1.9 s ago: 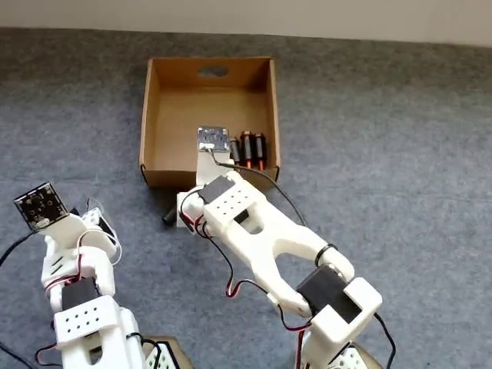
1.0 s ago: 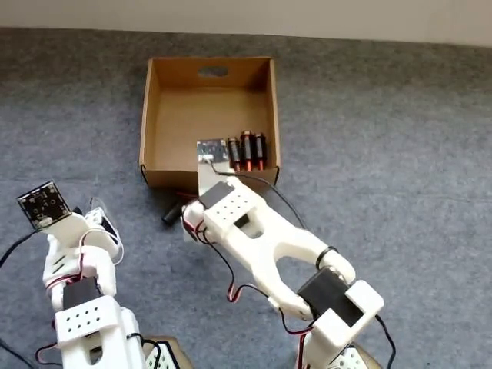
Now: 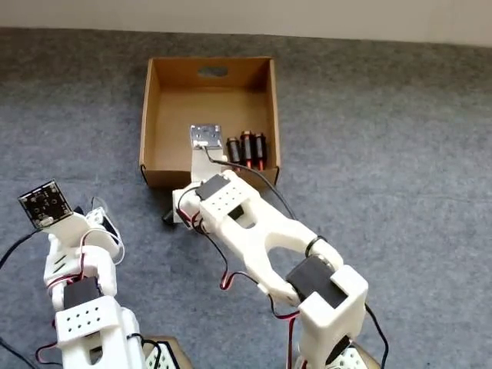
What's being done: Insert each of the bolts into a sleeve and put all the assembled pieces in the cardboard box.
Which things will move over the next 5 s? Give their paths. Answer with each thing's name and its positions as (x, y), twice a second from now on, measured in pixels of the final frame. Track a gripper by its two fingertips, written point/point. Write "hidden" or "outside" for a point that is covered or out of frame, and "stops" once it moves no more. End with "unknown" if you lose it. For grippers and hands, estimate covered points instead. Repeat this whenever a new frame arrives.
left gripper: (85, 217)/(94, 214) (85, 217)/(94, 214) (85, 217)/(94, 214) (85, 217)/(94, 214) (85, 217)/(94, 214) (85, 217)/(94, 214) (85, 217)/(94, 214) (85, 217)/(94, 214) (88, 217)/(96, 214) (116, 206)/(126, 207) (154, 198)/(169, 204)
right gripper: (201, 215)/(217, 214) (239, 222)/(254, 220) (276, 229)/(291, 226) (290, 236)/(306, 232) (290, 243)/(305, 238) (290, 249)/(305, 244) (290, 250)/(305, 245) (291, 249)/(305, 243) (300, 239)/(314, 232) (298, 218)/(314, 214) (304, 220)/(321, 220)

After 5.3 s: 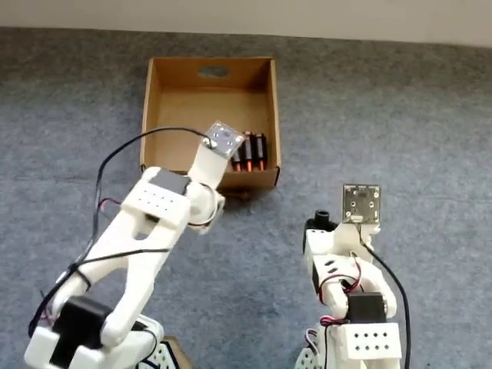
left gripper: (187, 200)/(206, 211) (192, 200)/(211, 210) (196, 200)/(214, 210) (200, 200)/(213, 209) (201, 201)/(210, 208) (209, 227)/(218, 233) (200, 230)/(208, 237) (191, 234)/(199, 241) (179, 234)/(185, 243) (188, 241)/(193, 251) (201, 227)/(211, 243)

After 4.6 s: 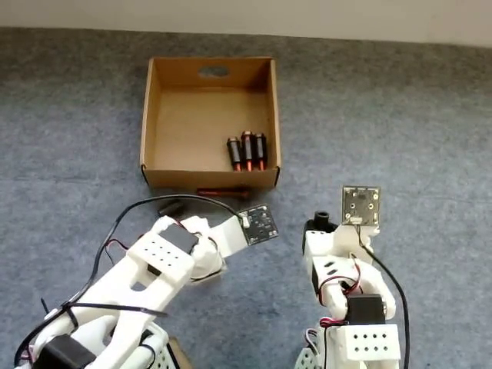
black sleeve: (321, 221) (321, 221) (321, 221) (321, 221) (321, 221) (321, 221) (321, 221) (321, 221) (321, 221) (319, 210) (295, 185)
copper-coloured bolt: hidden hidden (195, 248) (195, 248) (198, 248) (201, 248) (204, 248) (206, 248) (207, 249) hidden (193, 148)
left gripper: (191, 242)/(195, 253) (204, 224)/(214, 241) (192, 220)/(198, 242) (192, 225)/(195, 249) (198, 233)/(201, 253) (202, 235)/(208, 251) (205, 235)/(214, 248) (207, 236)/(218, 246) (210, 237)/(218, 245) (198, 205)/(206, 211) (187, 159)/(201, 164)
right gripper: (312, 222)/(330, 224) (312, 222)/(330, 224) (312, 222)/(330, 224) (312, 222)/(330, 224) (312, 222)/(330, 224) (312, 222)/(330, 224) (312, 222)/(330, 224) (312, 222)/(330, 224) (312, 222)/(330, 224) (309, 209)/(328, 211) (283, 183)/(306, 181)

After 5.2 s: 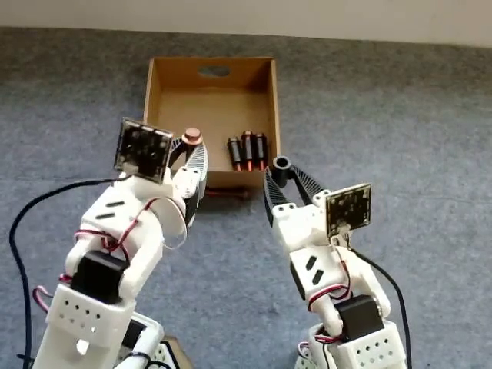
copper-coloured bolt: (193, 148) (219, 148) (245, 147) (264, 144) (268, 138) (269, 136) (277, 128) (279, 130) (278, 132) (274, 133) (279, 139)
left gripper: (184, 138)/(201, 143) (211, 136)/(229, 140) (238, 133)/(257, 137) (257, 131)/(274, 136) (261, 124)/(280, 128) (262, 122)/(281, 126) (270, 113)/(289, 119) (274, 115)/(291, 121) (272, 117)/(290, 123) (267, 118)/(286, 124) (273, 125)/(291, 132)

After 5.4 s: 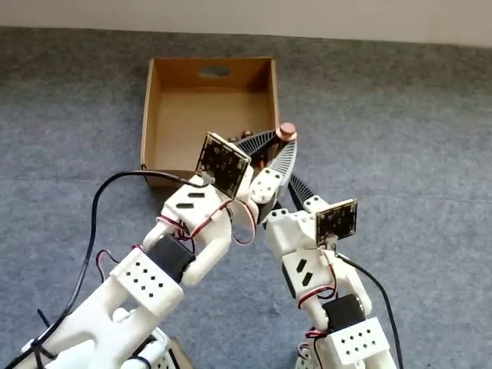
black sleeve: hidden hidden hidden hidden hidden (274, 179) (279, 161) (264, 127) (227, 121) (219, 124) (214, 131)
copper-coloured bolt: (283, 145) (277, 149) (271, 154) (265, 158) (273, 171) (275, 176) (280, 157) (264, 123) (227, 121) (219, 125) (214, 133)
left gripper: (278, 131)/(295, 138) (271, 137)/(288, 143) (263, 142)/(280, 148) (256, 148)/(273, 153) (256, 146)/(288, 153) (180, 149)/(202, 149) (127, 198)/(139, 197) (129, 211)/(139, 211) stops
right gripper: (262, 173)/(284, 169) (261, 173)/(282, 169) (259, 172)/(280, 169) (258, 172)/(278, 168) (261, 173)/(283, 168) (262, 174)/(284, 170) (267, 156)/(290, 152) (252, 125)/(275, 121) (217, 124)/(236, 119) (210, 126)/(228, 122) (205, 133)/(222, 130)

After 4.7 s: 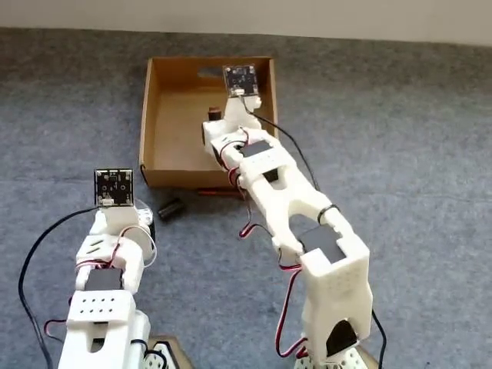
black sleeve: (216, 125) (213, 135) (209, 145) hidden hidden hidden hidden (218, 146) stops
copper-coloured bolt: (216, 127) (213, 137) (209, 148) (211, 150) (215, 151) stops
left gripper: (129, 211)/(138, 211) (129, 211)/(138, 211) (129, 211)/(138, 211) (129, 211)/(138, 211) (129, 211)/(138, 211) (123, 212)/(132, 212) (106, 214)/(115, 213) (90, 216)/(99, 213) (82, 217)/(90, 214) (79, 217)/(87, 213) (76, 217)/(85, 213)
right gripper: (208, 127)/(224, 124) (204, 137)/(221, 134) (201, 146)/(217, 143) (204, 145)/(222, 142) (209, 141)/(229, 138) (205, 149)/(227, 144) (188, 174)/(211, 167) (172, 200)/(195, 190) (165, 211)/(187, 201) (163, 214)/(185, 203) (162, 216)/(183, 205)

